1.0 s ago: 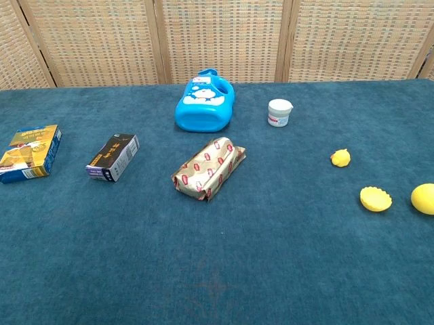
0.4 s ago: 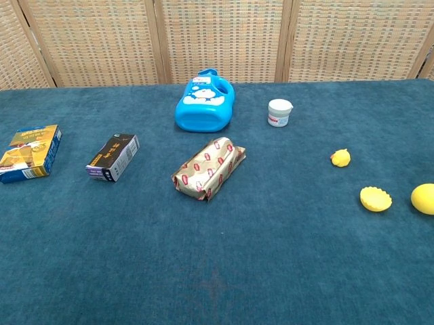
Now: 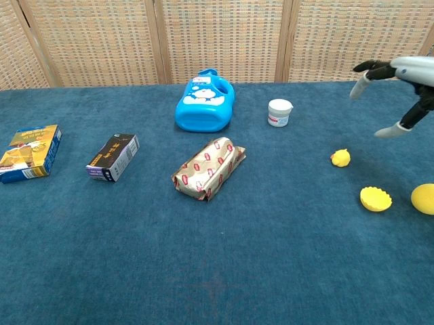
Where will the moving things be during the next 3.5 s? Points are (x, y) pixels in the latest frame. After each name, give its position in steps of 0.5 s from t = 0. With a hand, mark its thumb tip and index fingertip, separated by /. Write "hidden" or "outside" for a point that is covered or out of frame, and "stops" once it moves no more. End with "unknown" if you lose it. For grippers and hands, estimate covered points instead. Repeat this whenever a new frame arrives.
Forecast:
small yellow toy chick: (340, 158) (340, 158) (340, 158) (339, 155) (345, 151) (375, 180) (377, 189) (378, 192)
five-fingered robot hand: (376, 134)/(353, 97) (348, 156)/(332, 134) (345, 167)/(332, 149) (344, 161)/(336, 147) (351, 158)/(341, 143) (384, 188)/(369, 171) (387, 196)/(370, 180) (389, 200)/(371, 183)

